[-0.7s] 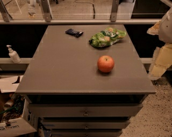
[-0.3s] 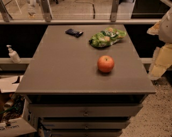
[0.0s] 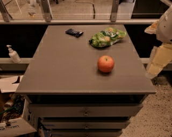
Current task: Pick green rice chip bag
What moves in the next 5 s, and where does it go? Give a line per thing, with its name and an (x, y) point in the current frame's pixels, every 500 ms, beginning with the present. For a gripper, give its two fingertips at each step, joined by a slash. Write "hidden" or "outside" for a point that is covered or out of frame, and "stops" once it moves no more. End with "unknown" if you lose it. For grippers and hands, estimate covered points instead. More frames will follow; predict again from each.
robot gripper: (149, 76)/(145, 31) (142, 70)/(140, 30) (137, 64)/(136, 27) (133, 58)/(133, 22) (130, 54)/(131, 18) (127, 55)/(130, 21) (122, 53)/(126, 22) (117, 51)/(122, 22) (111, 48)/(117, 21) (106, 46)/(113, 23) (102, 43)/(107, 28)

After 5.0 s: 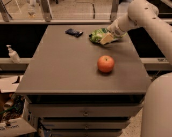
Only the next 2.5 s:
green rice chip bag: (107, 36) (107, 35) (108, 34) (106, 31) (104, 23) (102, 17)
robot gripper: (102, 43)/(107, 28) (103, 40)/(108, 29) (105, 38)/(108, 30) (104, 31)/(106, 25) (103, 22)/(105, 16) (102, 17)/(105, 10)

